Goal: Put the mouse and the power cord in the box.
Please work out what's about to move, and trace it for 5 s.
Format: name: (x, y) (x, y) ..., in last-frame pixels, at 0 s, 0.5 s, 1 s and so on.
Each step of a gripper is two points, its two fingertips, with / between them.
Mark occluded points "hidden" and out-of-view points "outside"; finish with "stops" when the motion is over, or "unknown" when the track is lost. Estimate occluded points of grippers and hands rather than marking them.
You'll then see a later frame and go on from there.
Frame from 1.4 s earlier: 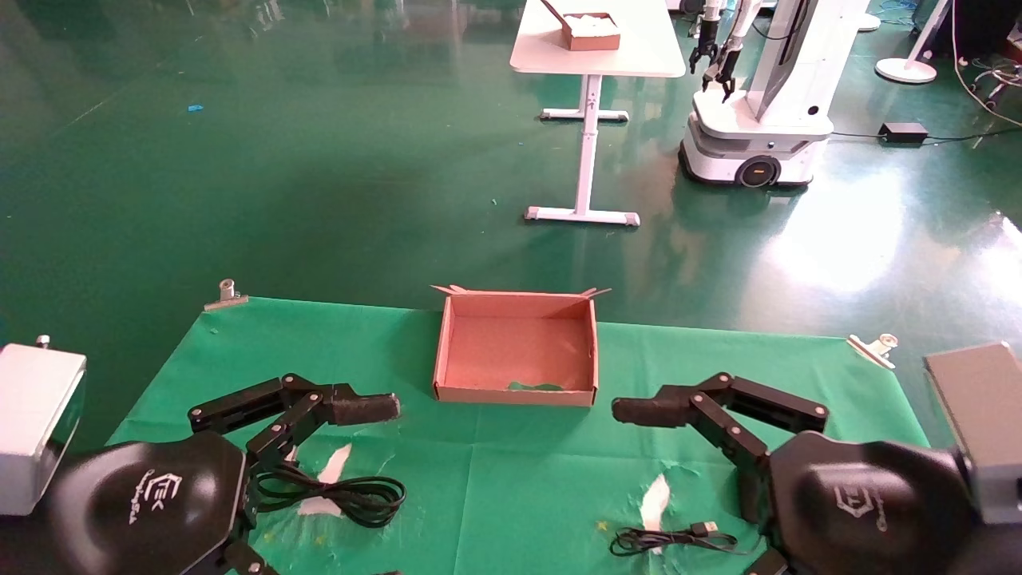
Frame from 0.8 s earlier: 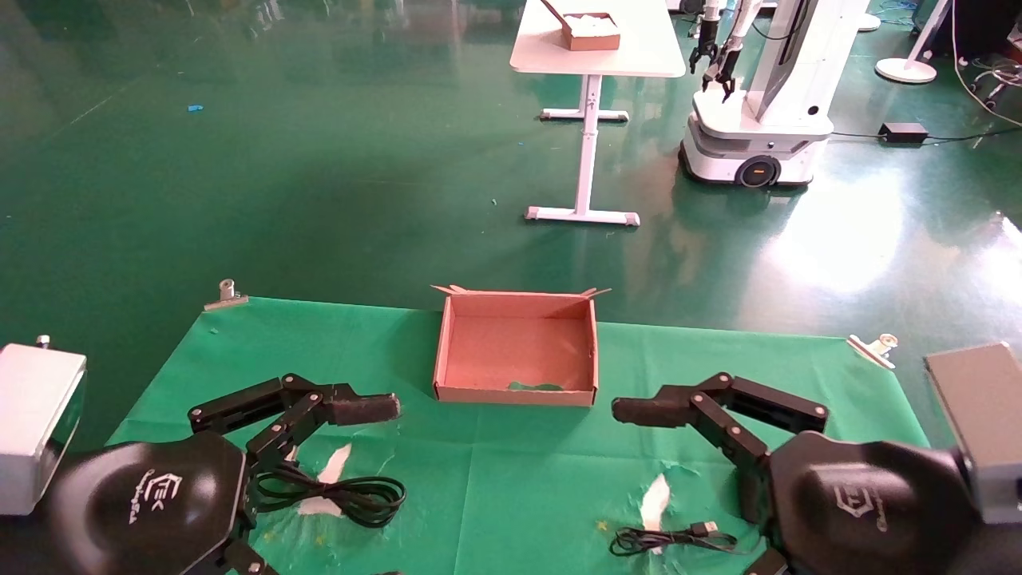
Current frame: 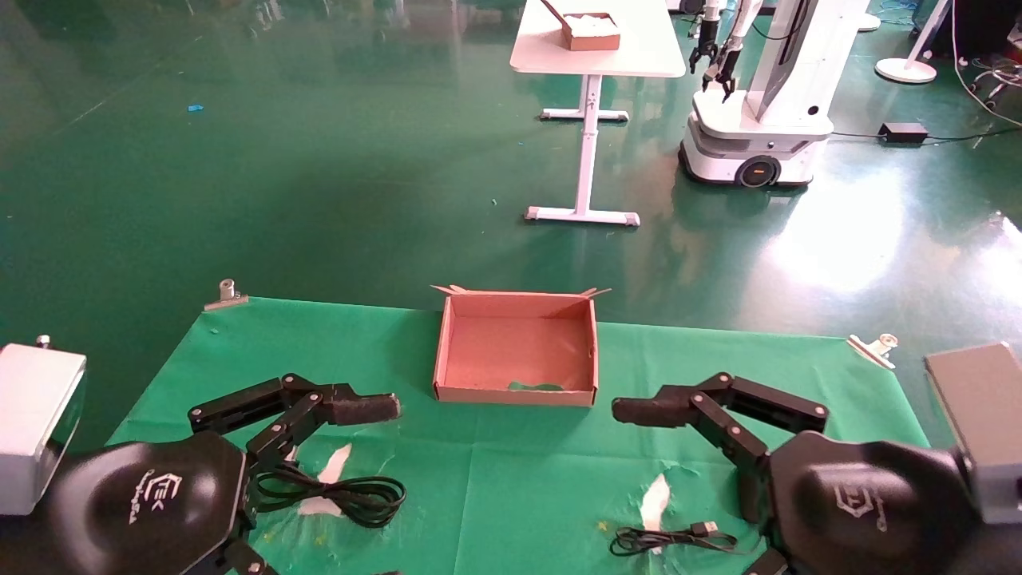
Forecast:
robot's left gripper: (387, 571)/(386, 431) outside/(387, 525) outside/(334, 528) (330, 545)/(333, 474) (325, 509)/(332, 446) (324, 512)/(332, 450) (322, 513)/(331, 451) (322, 513)/(331, 451) (322, 513)/(331, 451) (323, 511)/(331, 454) (326, 501)/(332, 463)
robot's right gripper: (623, 556)/(631, 418) outside/(654, 481) outside/(677, 478) (674, 564)/(679, 466) (693, 561)/(698, 464) (698, 564)/(703, 469) (708, 572)/(708, 484) (680, 551)/(677, 479) (670, 547)/(668, 478) (671, 545)/(669, 480) (674, 539)/(673, 494)

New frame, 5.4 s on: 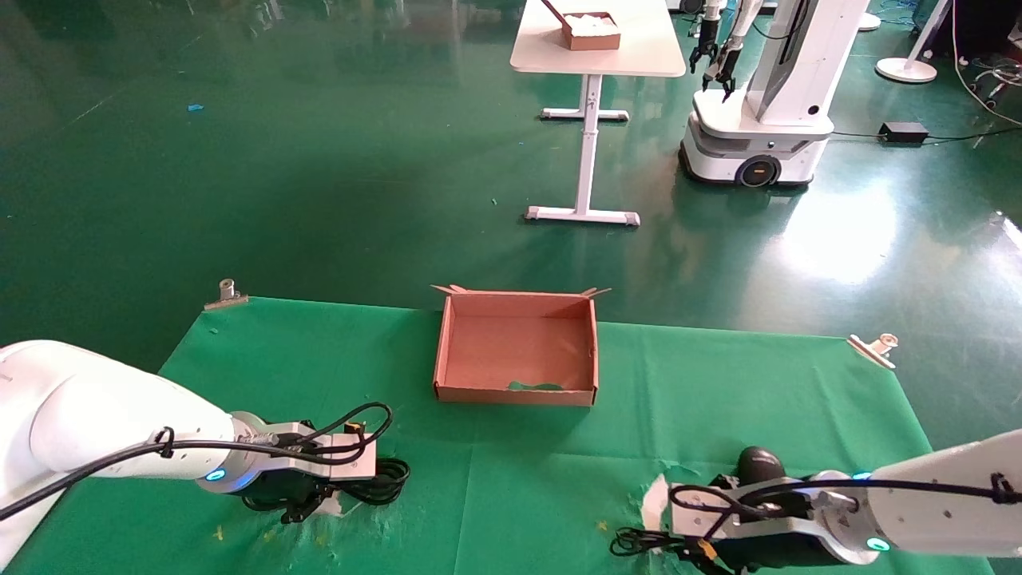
black coiled power cord: (326, 484) (331, 452) (434, 385) (518, 335) (520, 350) (521, 365) stops
black wired mouse: (762, 487) hidden hidden (793, 446) (791, 425) (790, 403) (676, 366) (557, 355) (530, 365) stops
robot's left gripper: (329, 491)/(331, 474) (347, 442)/(348, 433) (459, 343)/(459, 334) (507, 335)/(507, 327) (510, 337)/(511, 324) (431, 312)/(429, 281) (312, 304)/(302, 253) (308, 311)/(296, 253) stops
robot's right gripper: (673, 536)/(672, 514) (687, 494)/(687, 488) (756, 397)/(758, 392) (842, 348)/(844, 343) (853, 327)/(855, 321) (813, 305)/(815, 299) (662, 250)/(664, 245) (524, 280)/(525, 276) (544, 304)/(544, 300) (550, 303)/(551, 294) (546, 330)/(550, 303)

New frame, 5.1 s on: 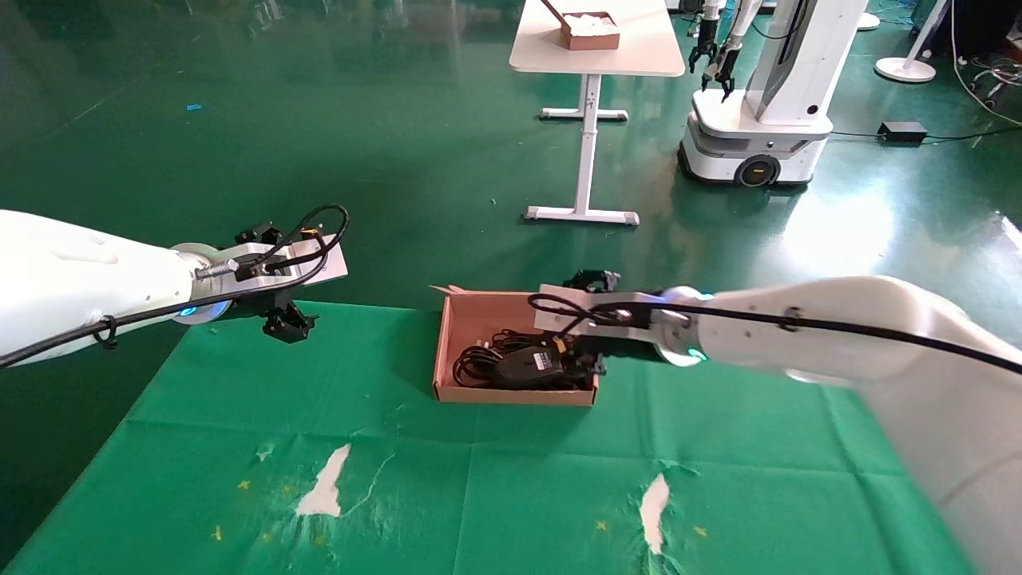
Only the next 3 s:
robot's left gripper: (307, 312)/(294, 254) (307, 313)/(294, 255) (339, 382)/(322, 326) (400, 464)/(379, 407) (442, 506)/(422, 436) (427, 537)/(415, 430) outside/(373, 429)
robot's right gripper: (544, 341)/(550, 308) (538, 384)/(558, 331) (546, 411)/(575, 344) (581, 466)/(604, 370) (623, 549)/(631, 412) stops

